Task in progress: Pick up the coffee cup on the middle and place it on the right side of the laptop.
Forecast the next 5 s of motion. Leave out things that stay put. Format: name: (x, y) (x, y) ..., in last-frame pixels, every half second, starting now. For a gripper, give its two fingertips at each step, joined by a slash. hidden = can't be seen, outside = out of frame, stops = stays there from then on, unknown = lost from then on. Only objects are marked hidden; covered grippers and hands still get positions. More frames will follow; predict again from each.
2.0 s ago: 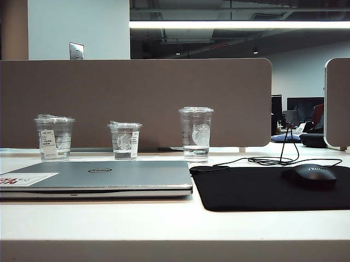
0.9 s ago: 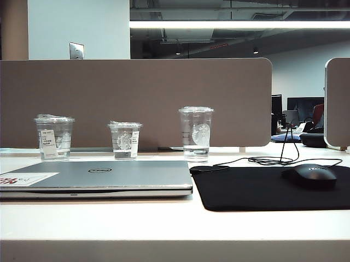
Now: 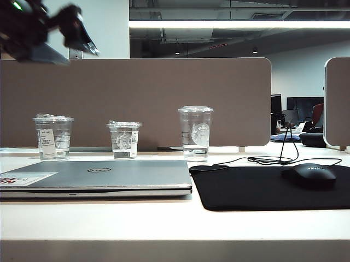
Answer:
small clear lidded plastic cup: (125, 141) (125, 141) (125, 141) (124, 141) (123, 140) (123, 140) (124, 140) (125, 126) (139, 99) (182, 68) (220, 94)
robot's left gripper: (69, 61)/(99, 53) (93, 116)/(122, 113) (104, 133)/(131, 132) (109, 142)/(135, 142) (110, 143)/(136, 143) (116, 140)/(135, 140) (116, 140)/(136, 140) (117, 138)/(136, 137) (128, 98)/(146, 94) (170, 51)/(189, 39) (216, 108)/(241, 103)
robot's right gripper: outside (274, 12)/(274, 12) (273, 19)/(273, 19) (274, 26)/(274, 26) (274, 29)/(274, 29) (274, 29)/(274, 29) (275, 30)/(275, 30) (275, 30)/(275, 30) (276, 29)/(276, 29) outside outside

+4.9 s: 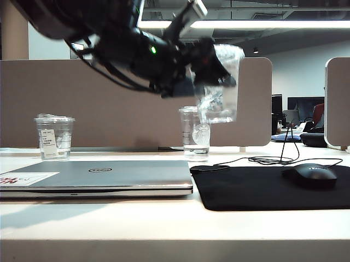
small clear lidded plastic cup: (217, 84) (229, 120) (233, 143) (234, 151) stops
robot's left gripper: (209, 89)/(232, 80) (220, 135)/(246, 132) (221, 146)/(253, 143) (212, 154)/(247, 149) (144, 25)/(168, 20) outside outside outside outside outside outside

